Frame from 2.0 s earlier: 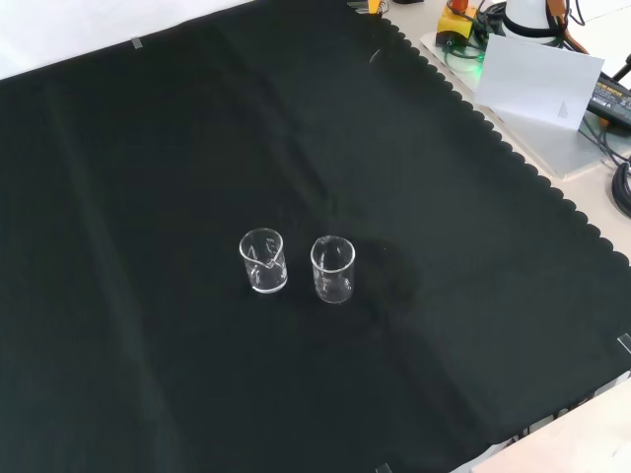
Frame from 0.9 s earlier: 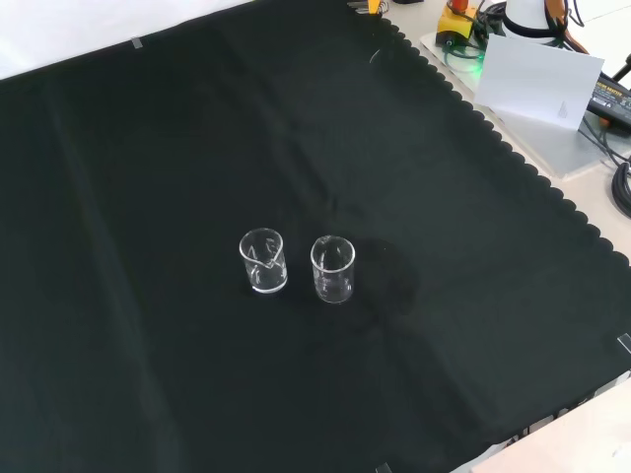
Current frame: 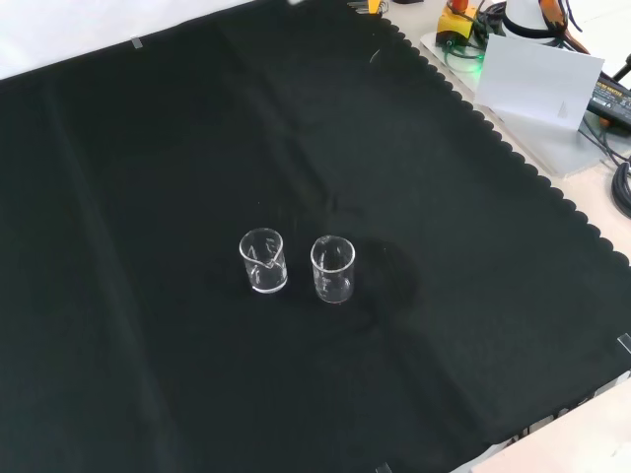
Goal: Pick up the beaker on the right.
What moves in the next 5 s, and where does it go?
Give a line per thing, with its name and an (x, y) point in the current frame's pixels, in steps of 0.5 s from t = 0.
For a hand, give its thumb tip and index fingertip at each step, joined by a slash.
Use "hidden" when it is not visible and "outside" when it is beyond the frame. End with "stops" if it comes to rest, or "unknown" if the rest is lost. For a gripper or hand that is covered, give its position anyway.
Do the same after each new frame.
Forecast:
white five-fingered robot hand: (292, 1)/(223, 0) (275, 56)/(209, 41) (271, 90)/(199, 76) (272, 138)/(197, 136) (284, 187)/(213, 197) (288, 199)/(219, 214) (290, 212)/(223, 229) (287, 222)/(222, 239) (288, 231)/(223, 250) (289, 239)/(225, 260) (290, 244)/(227, 264)

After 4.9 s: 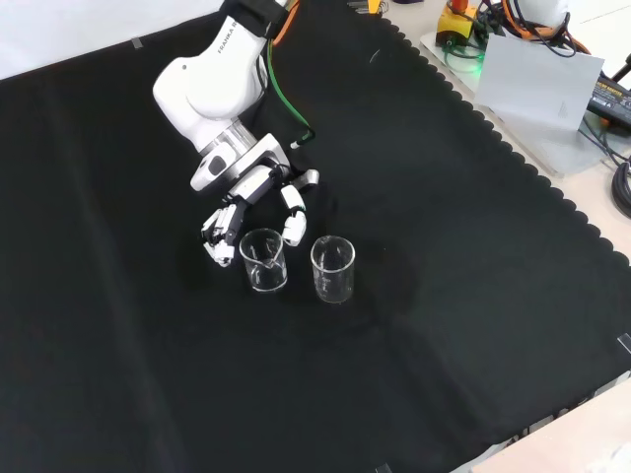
clear glass beaker: (264, 261) (264, 261) (264, 261) (264, 264) (264, 266) (262, 267) (262, 268) (265, 263) (266, 250) (254, 227) (258, 198)
white five-fingered robot hand: (290, 242)/(227, 263) (290, 248)/(229, 268) (289, 253)/(229, 272) (290, 259)/(232, 275) (289, 260)/(240, 275) (288, 262)/(234, 281) (289, 265)/(235, 283) (292, 262)/(241, 278) (293, 253)/(245, 265) (281, 231)/(232, 239) (286, 202)/(235, 210)

